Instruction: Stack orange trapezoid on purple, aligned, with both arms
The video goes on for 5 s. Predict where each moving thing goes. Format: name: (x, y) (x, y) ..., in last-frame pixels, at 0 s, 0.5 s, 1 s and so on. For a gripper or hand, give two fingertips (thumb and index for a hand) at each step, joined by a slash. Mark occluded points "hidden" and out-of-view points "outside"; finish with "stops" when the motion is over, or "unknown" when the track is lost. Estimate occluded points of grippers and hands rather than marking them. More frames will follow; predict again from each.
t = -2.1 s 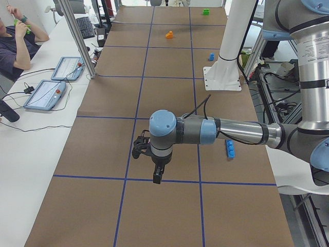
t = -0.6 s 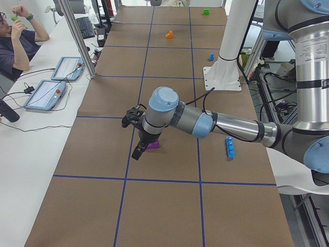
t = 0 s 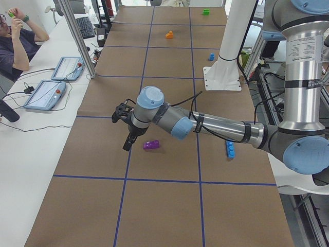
purple trapezoid block: (151, 145) (151, 145) (151, 145) (151, 145) (151, 145) (151, 144) (150, 144) (151, 132) (154, 110) (157, 87) (160, 79)
hand on the left: (18, 21)/(23, 24) (18, 21)/(22, 24) (18, 20)/(22, 24) (26, 25)/(30, 29) (30, 30)/(34, 34) (28, 34)/(32, 38) (27, 38)/(30, 42) (26, 38)/(29, 43) (24, 36)/(27, 40) (23, 33)/(26, 37) (24, 33)/(27, 37)
hand on the right: (12, 15)/(8, 12) (14, 14)/(11, 10) (17, 13)/(14, 9) (26, 15)/(23, 11) (33, 15)/(30, 11) (37, 10)/(33, 7) (40, 6)/(37, 3) (42, 4)/(39, 1) stops
robot's left gripper: (127, 149)/(136, 134) (137, 144)/(142, 129) (144, 144)/(145, 131) (149, 147)/(151, 134) (153, 148)/(154, 136) (155, 149)/(156, 140) (155, 148)/(155, 142) (154, 140)/(154, 135) (151, 114)/(152, 110) (158, 88)/(159, 84) (165, 77)/(166, 74)
robot's right gripper: (151, 2)/outside (151, 7)/(148, 3) stops

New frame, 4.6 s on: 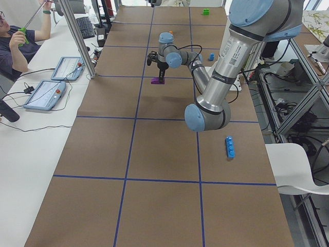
purple trapezoid block: (157, 81) (162, 79) (166, 76) (169, 75) stops
hand on the left: (23, 32)/(26, 37) (25, 33)/(28, 38) (27, 34)/(30, 39) (28, 35)/(28, 39) (28, 35)/(23, 37) (28, 37)/(24, 39) (29, 40)/(26, 42) (31, 43)/(29, 45) (32, 45)/(32, 47) (33, 47)/(35, 50) (35, 49)/(38, 52)
hand on the right: (43, 5)/(41, 1) (43, 4)/(41, 1) (43, 3)/(41, 0) (40, 3)/(39, 0) (35, 2)/(33, 0) (32, 3)/(29, 1) (29, 4)/(26, 1) (28, 5)/(24, 2) stops
robot's left gripper: (161, 83)/(162, 80) (167, 76)/(167, 73) (172, 76)/(172, 73) (172, 76)/(172, 74) (172, 76)/(173, 74) (173, 76)/(173, 74) (173, 76)/(173, 74) (174, 77)/(174, 73) (173, 74)/(174, 66) (170, 76)/(174, 68) (154, 95)/(161, 86)
robot's right gripper: (152, 8)/(149, 4) (152, 9)/(149, 4) (152, 9)/(149, 5) (152, 9)/(150, 5) (153, 9)/(150, 5) (153, 9)/(150, 5) (153, 9)/(150, 5) (153, 9)/(150, 5) (153, 9)/(151, 5) (157, 13)/(155, 9) (163, 20)/(162, 16)

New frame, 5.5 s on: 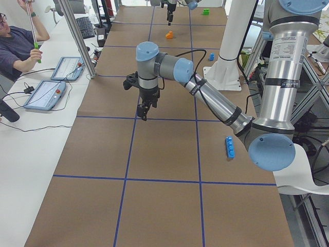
orange trapezoid block: (169, 35) (169, 35) (168, 36) (167, 37) (166, 39) (157, 41) (158, 45) (161, 52) (168, 63) (172, 68) (172, 69)
hand on the left: (39, 50)/(42, 53) (39, 52)/(42, 54) (35, 46)/(37, 48) (30, 38)/(31, 40) (26, 31)/(25, 33) (20, 27)/(20, 28) (18, 26)/(18, 28) stops
hand on the right: (25, 6)/(22, 2) (26, 6)/(23, 2) (28, 5)/(25, 1) (31, 4)/(28, 1) (33, 3)/(30, 0) (40, 4)/(42, 0) (40, 4)/(43, 0) (40, 3)/(42, 0) (39, 3)/(41, 0) stops
robot's left gripper: (145, 120)/(154, 108) (145, 126)/(155, 114) (145, 126)/(155, 114) (145, 127)/(155, 114) (146, 131)/(155, 118) (143, 141)/(152, 127) (140, 165)/(149, 148) (141, 171)/(150, 154) stops
robot's right gripper: (169, 27)/(167, 22) (170, 34)/(169, 30) (170, 37)/(169, 33) (169, 38)/(169, 36) (167, 39)/(167, 37) (157, 42)/(157, 40) (155, 44)/(155, 42) (162, 53)/(162, 51) (169, 65)/(170, 62) (173, 70)/(173, 67) (175, 71)/(175, 68)

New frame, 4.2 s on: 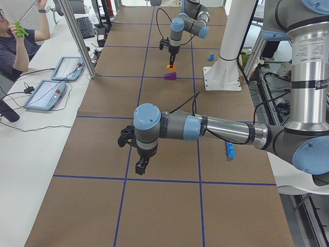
hand on the left: (17, 26)/(17, 29) (17, 27)/(18, 29) (17, 27)/(18, 30) (20, 27)/(21, 30) (24, 25)/(27, 28) (29, 24)/(32, 26) (34, 27)/(37, 29) (31, 26)/(34, 30) (29, 24)/(33, 27) (37, 26)/(41, 29) (39, 28)/(44, 31)
hand on the right: (39, 3)/(41, 0) (38, 3)/(40, 0) (37, 3)/(40, 0) (37, 3)/(39, 1) (38, 5)/(39, 2) (38, 6)/(38, 3) (32, 5)/(31, 2) (31, 4)/(29, 1) (33, 4)/(32, 1) stops

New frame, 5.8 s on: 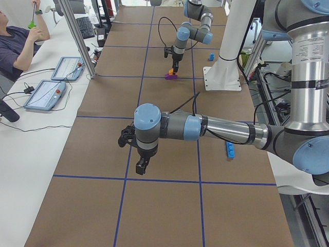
hand on the left: (38, 28)/(42, 31) (36, 28)/(40, 32) (37, 28)/(41, 32) (37, 29)/(41, 33) (34, 33)/(40, 37) (32, 37)/(38, 41) (30, 41)/(37, 44) (30, 41)/(38, 42) (31, 40)/(40, 42) (31, 40)/(42, 42) (32, 39)/(43, 42)
robot's left gripper: (143, 172)/(152, 155) (143, 172)/(152, 155) (146, 176)/(154, 158) (146, 181)/(153, 163) (146, 181)/(151, 162) (147, 182)/(151, 163) (146, 181)/(151, 162) (147, 180)/(152, 161) (152, 184)/(156, 164) stops
robot's right gripper: (174, 75)/(173, 69) (172, 73)/(171, 66) (157, 57)/(157, 51) (144, 31)/(143, 25) (149, 12)/(148, 8) (160, 9)/(160, 5) (165, 8)/(164, 3) stops

